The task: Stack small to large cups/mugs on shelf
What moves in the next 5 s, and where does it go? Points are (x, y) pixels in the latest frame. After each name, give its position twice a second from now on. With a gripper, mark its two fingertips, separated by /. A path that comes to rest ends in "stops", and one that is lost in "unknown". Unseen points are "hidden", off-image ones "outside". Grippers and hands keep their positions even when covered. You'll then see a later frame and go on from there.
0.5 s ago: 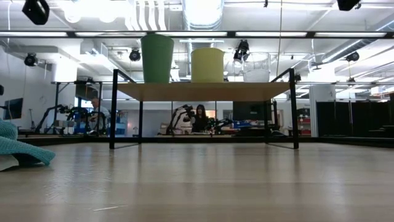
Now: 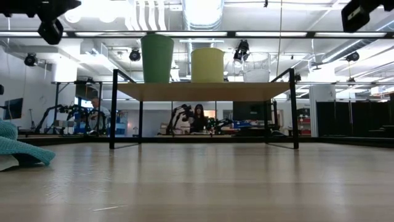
robot's left gripper: outside (91, 12)/(89, 9) (97, 28)/(96, 25) (99, 34)/(98, 32) (105, 49)/(104, 46) (108, 64)/(108, 62) (109, 70)/(110, 68) stops
robot's right gripper: outside (342, 13)/(339, 15) (339, 27)/(337, 29) (337, 33)/(334, 35) (334, 35)/(332, 37) (331, 38)/(329, 40) stops

